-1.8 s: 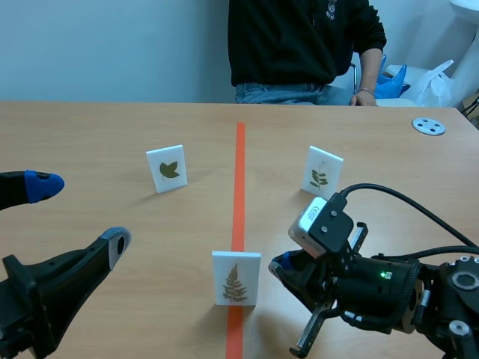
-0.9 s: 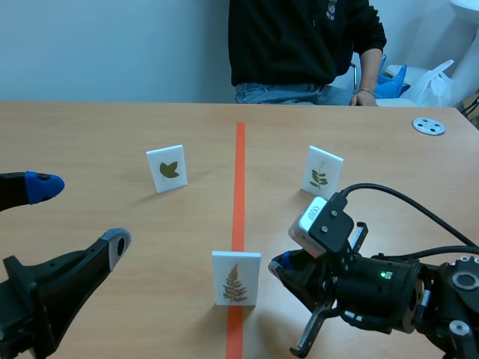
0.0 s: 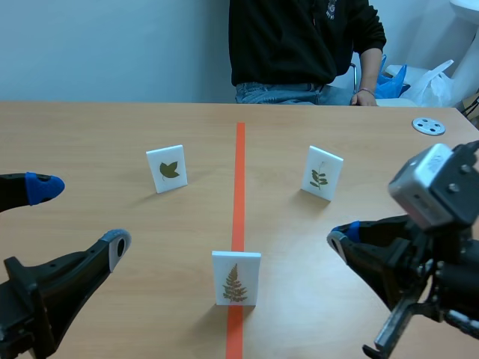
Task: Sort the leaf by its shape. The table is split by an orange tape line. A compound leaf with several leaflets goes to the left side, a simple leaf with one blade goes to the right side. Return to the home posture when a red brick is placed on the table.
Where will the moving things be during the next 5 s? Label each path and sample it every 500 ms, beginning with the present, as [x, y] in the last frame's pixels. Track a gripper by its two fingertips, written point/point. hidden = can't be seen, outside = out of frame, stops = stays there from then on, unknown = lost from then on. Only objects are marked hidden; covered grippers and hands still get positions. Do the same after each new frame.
white tile with fern leaf: [237, 278] [237, 278] [237, 278] [237, 278] [237, 278] [237, 278] [237, 278] [237, 278] [237, 278] [232, 287] [261, 252]
robot's right gripper: [337, 236]/[338, 236] [455, 217]/[455, 217] outside outside [418, 239]/[473, 185] [347, 264]/[386, 214] [287, 298]/[322, 241] [224, 319]/[261, 262] [194, 320]/[230, 266] [215, 295]/[223, 284] [217, 260]/[220, 257]

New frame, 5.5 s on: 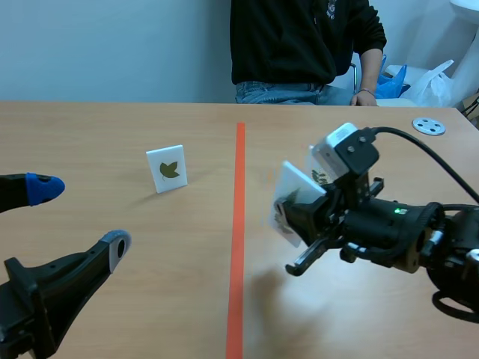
white tile with fern leaf: [297, 204] [382, 180] [424, 182] [433, 191] [430, 200] [428, 208] stops
robot's right gripper: [283, 202]/[286, 200] [376, 168]/[379, 167] [412, 175]/[415, 175] [412, 202]/[415, 202] [405, 202]/[430, 198] [417, 163]/[474, 159] [439, 181]/outside [385, 225]/[459, 195] [379, 217]/[455, 187] stops

